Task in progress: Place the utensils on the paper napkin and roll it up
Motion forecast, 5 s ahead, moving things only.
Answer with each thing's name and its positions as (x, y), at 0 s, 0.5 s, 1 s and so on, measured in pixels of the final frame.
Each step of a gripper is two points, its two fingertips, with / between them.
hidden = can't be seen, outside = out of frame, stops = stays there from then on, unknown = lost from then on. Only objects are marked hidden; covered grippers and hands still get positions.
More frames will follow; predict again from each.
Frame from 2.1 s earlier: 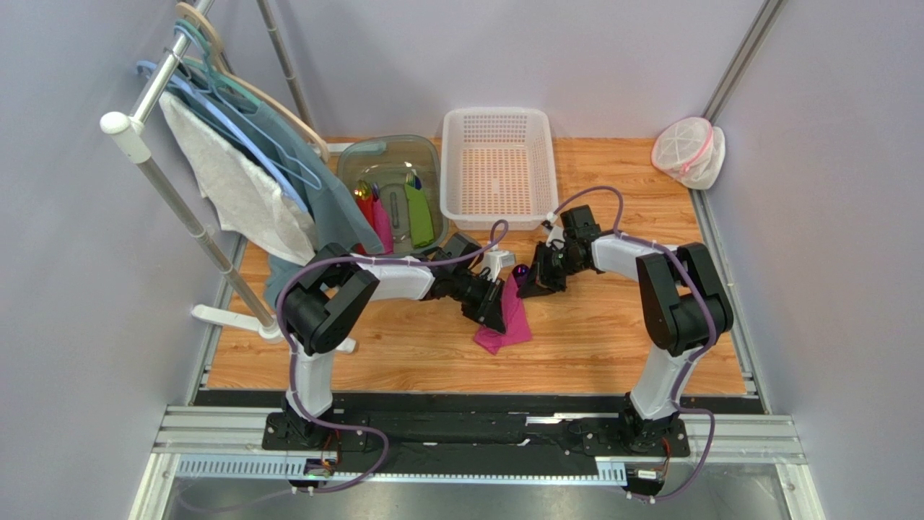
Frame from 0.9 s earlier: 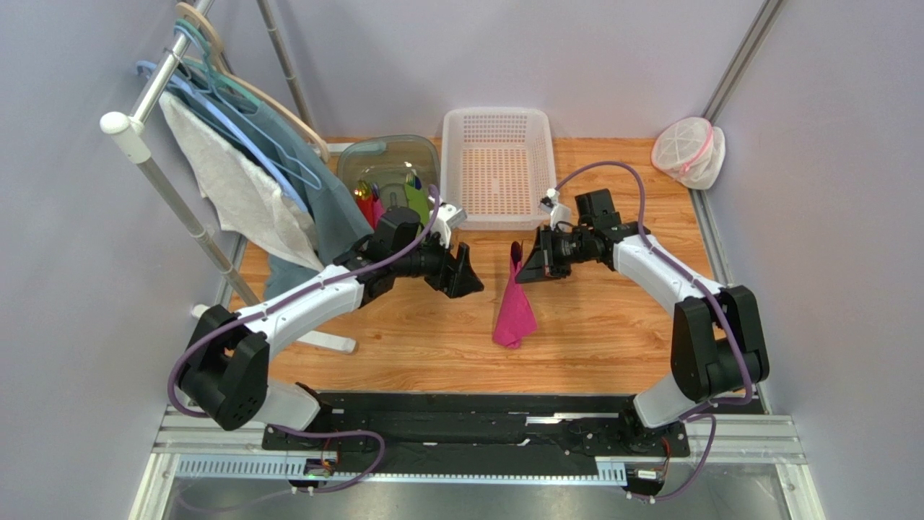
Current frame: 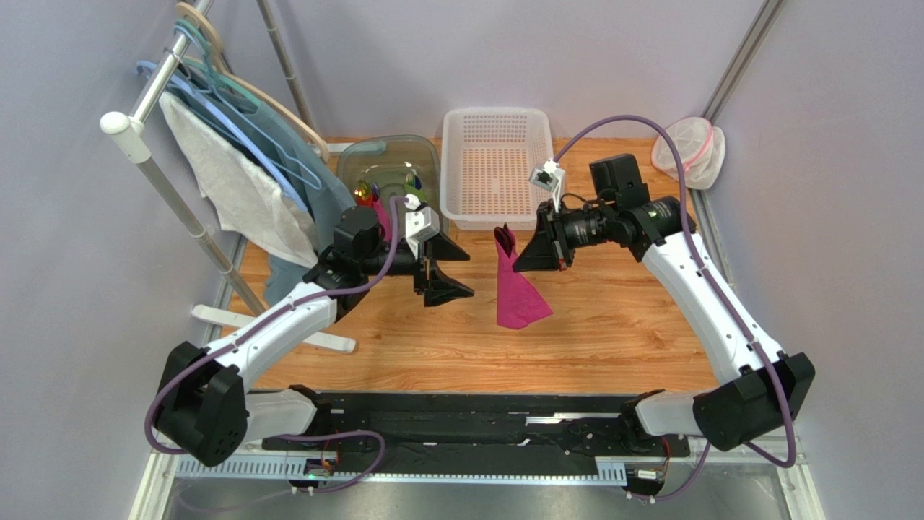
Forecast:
pink napkin roll with utensils: (517, 286) (510, 299) (510, 296) (508, 295) (503, 282) (495, 266) (495, 264) (495, 251) (498, 222) (500, 217) (501, 212)
robot's left gripper: (469, 258)/(474, 291) (501, 265)/(497, 299) (511, 279)/(506, 300) (513, 287)/(513, 287) (502, 257)/(501, 259) (501, 253)/(501, 255) (505, 257)/(504, 258) (510, 242)/(510, 244) (499, 201)/(500, 202) (506, 201)/(507, 202) (512, 199)/(513, 199)
robot's right gripper: (513, 268)/(513, 268) (505, 280)/(505, 280) (504, 278)/(504, 278) (504, 276)/(504, 276) (517, 279)/(526, 255) (528, 283)/(529, 282) (518, 270)/(518, 270) (506, 258)/(506, 257) (544, 228)/(572, 215) (507, 234)/(526, 218) (500, 237)/(504, 232)

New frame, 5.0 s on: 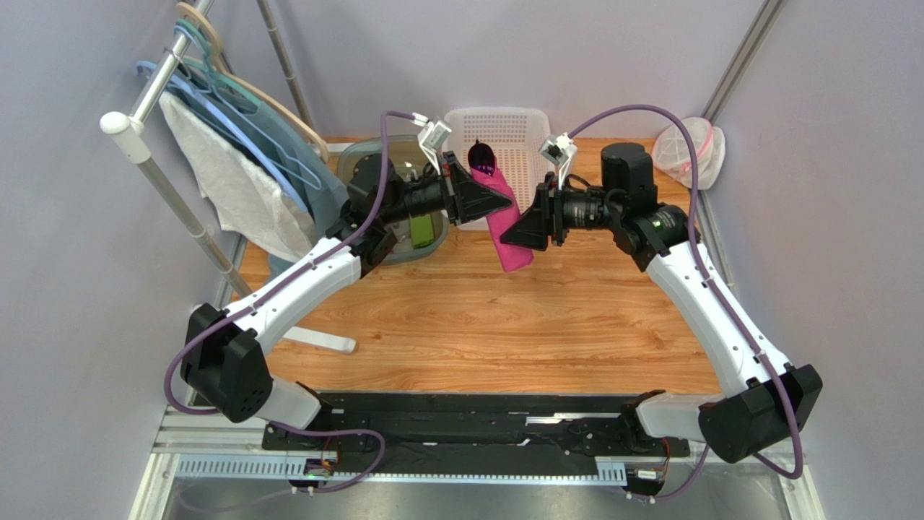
pink napkin roll with utensils: (501, 212) (499, 209) (497, 186) (498, 167) (498, 159) (496, 157) (491, 153) stops
robot's left gripper: (512, 198)/(512, 199) (512, 198)/(513, 200) (498, 186)/(503, 199) (501, 166)/(506, 171) (505, 164)/(507, 164) (506, 165)/(508, 165) (503, 162)/(503, 162) (502, 162)/(502, 162) (503, 166)/(503, 166) stops
robot's right gripper: (500, 238)/(506, 231) (498, 236)/(499, 234) (496, 209)/(497, 207) (493, 198)/(494, 196) (491, 190)/(492, 189) stops

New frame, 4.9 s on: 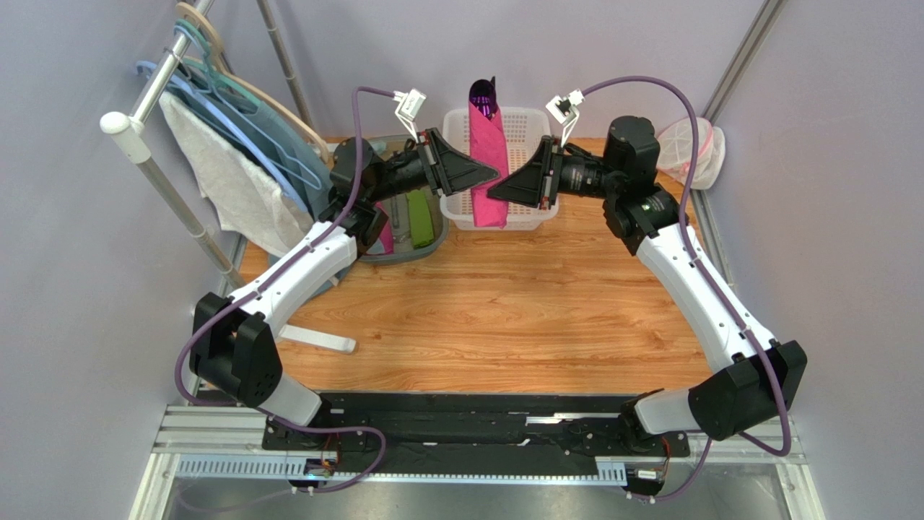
pink napkin roll with utensils: (488, 156) (484, 160) (451, 165) (420, 183) (411, 191) (420, 198) (421, 204) stops
robot's left gripper: (498, 170)/(498, 171) (496, 172)/(497, 173) (478, 167)/(480, 168) (420, 190)/(423, 190) (413, 200)/(416, 199) (422, 203)/(424, 202) (425, 212)/(426, 211) (414, 211)/(423, 206) (405, 203)/(415, 200) (424, 199)/(440, 199) (439, 183)/(470, 203)
robot's right gripper: (489, 190)/(489, 190) (487, 193)/(494, 187) (515, 186)/(534, 181) (516, 188)/(535, 182) (516, 188)/(535, 182) (512, 185)/(532, 181) (511, 186)/(531, 182) (511, 187)/(530, 184) (510, 187)/(529, 184) (510, 187)/(529, 184) (518, 196)/(538, 190)

